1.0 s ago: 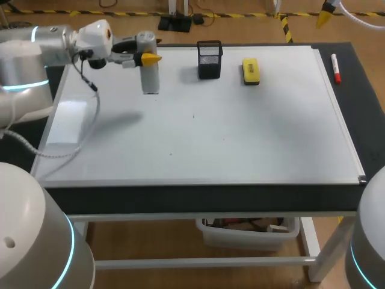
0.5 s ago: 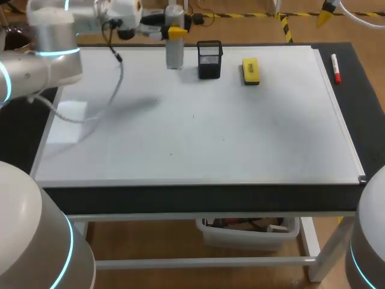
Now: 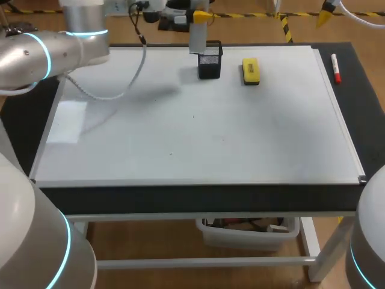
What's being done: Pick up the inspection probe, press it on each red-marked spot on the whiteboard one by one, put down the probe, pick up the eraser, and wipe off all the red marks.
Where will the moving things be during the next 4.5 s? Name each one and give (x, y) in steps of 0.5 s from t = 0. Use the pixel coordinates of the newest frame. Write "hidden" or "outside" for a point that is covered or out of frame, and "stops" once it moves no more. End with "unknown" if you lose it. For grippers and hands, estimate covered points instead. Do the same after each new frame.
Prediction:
gray cylindrical inspection probe: (199, 21) (209, 20) (211, 22) (211, 25) (210, 30) (209, 36) (210, 41) (211, 44) stops
robot's left gripper: (208, 6) (219, 6) (221, 7) (219, 9) (218, 15) (216, 21) (218, 25) (218, 28) (216, 26) (190, 27)

